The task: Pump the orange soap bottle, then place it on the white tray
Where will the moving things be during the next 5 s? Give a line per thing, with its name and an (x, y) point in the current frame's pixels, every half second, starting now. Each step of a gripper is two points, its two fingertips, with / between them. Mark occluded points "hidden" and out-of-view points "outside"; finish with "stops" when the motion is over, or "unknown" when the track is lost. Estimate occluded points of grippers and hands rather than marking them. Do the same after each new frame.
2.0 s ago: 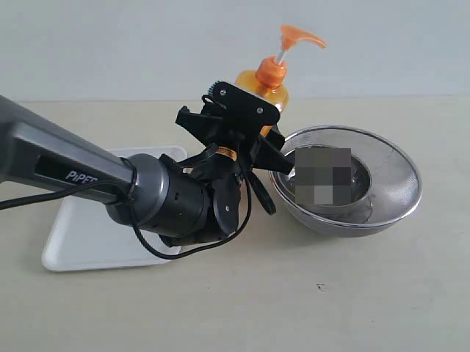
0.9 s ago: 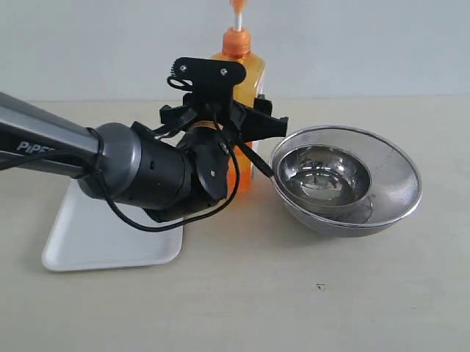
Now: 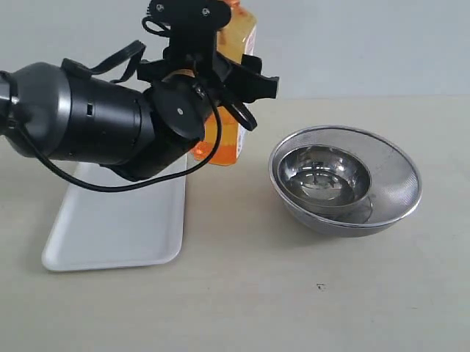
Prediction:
orange soap pump bottle: (222, 79) (210, 76) (157, 74) (104, 72) (91, 89) (93, 112) (93, 111) (94, 114) (95, 123) (97, 130) (100, 132)
robot's left gripper: (203, 57)/(251, 63) (195, 58)/(240, 66) (157, 44)/(202, 52) (88, 53)/(136, 57) (69, 71)/(118, 70) (74, 94)/(122, 100) (77, 99)/(124, 106) (72, 99)/(119, 100) (79, 117)/(125, 118) stops

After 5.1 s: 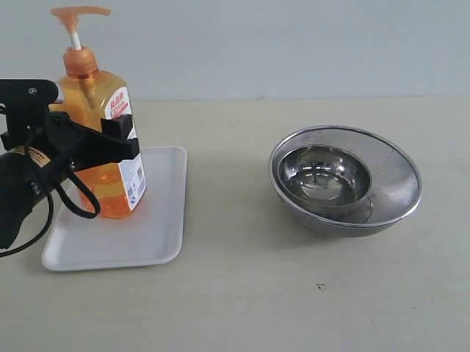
orange soap pump bottle: (101, 133) (104, 137) (107, 141) stops
robot's left gripper: (84, 117)/(129, 120) (90, 117)/(135, 121) (83, 107)/(142, 111) (79, 101)/(145, 107) (71, 87)/(141, 102) (21, 69)/(102, 88) outside/(71, 101) outside/(35, 107) (12, 103)/(16, 104) outside outside
robot's right gripper: outside outside outside outside outside outside outside outside (337, 8)/(337, 8) (266, 59)/(266, 59) (205, 107)/(205, 107)

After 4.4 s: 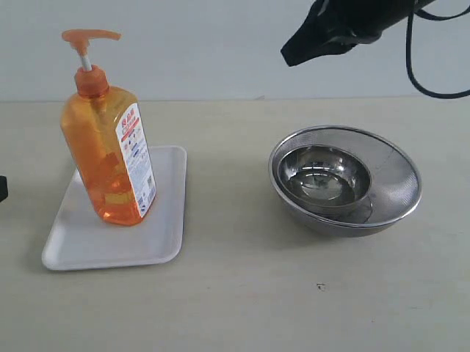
robot's left gripper: outside outside outside (13, 127)/(16, 127) (38, 140)/(41, 141) (62, 136)/(64, 137) (69, 143)/(72, 144) (75, 147)/(77, 149) (74, 152)/(76, 154) (67, 145)/(69, 147) (37, 105)/(40, 106)
robot's right gripper: (287, 54)/(287, 54) (219, 92)/(219, 92) (196, 116)/(196, 116) (199, 111)/(199, 111) (183, 122)/(183, 122) (169, 115)/(169, 115) (147, 128)/(147, 128) (147, 126)/(147, 126) (147, 125)/(147, 125) (156, 127)/(156, 127) (159, 87)/(159, 87)

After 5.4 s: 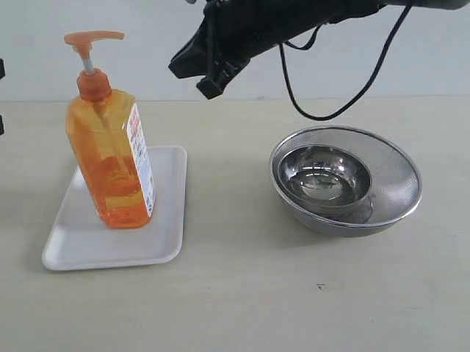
robot's left gripper: outside/(0, 65) outside outside outside outside outside outside outside outside outside outside
robot's right gripper: (175, 67)/(175, 67) (232, 34)/(232, 34) (234, 33)/(234, 33) stops

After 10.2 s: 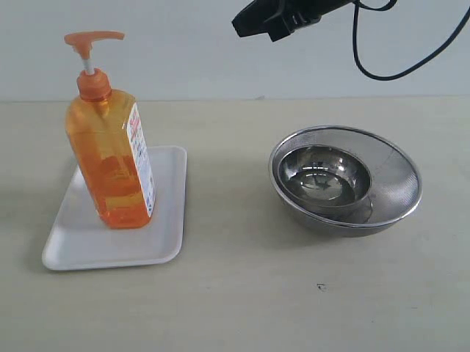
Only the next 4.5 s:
robot's right gripper: (236, 26)/(236, 26) (237, 25)/(237, 25) (238, 22)/(238, 22) (238, 22)/(238, 22) (238, 21)/(238, 21) outside outside outside outside outside

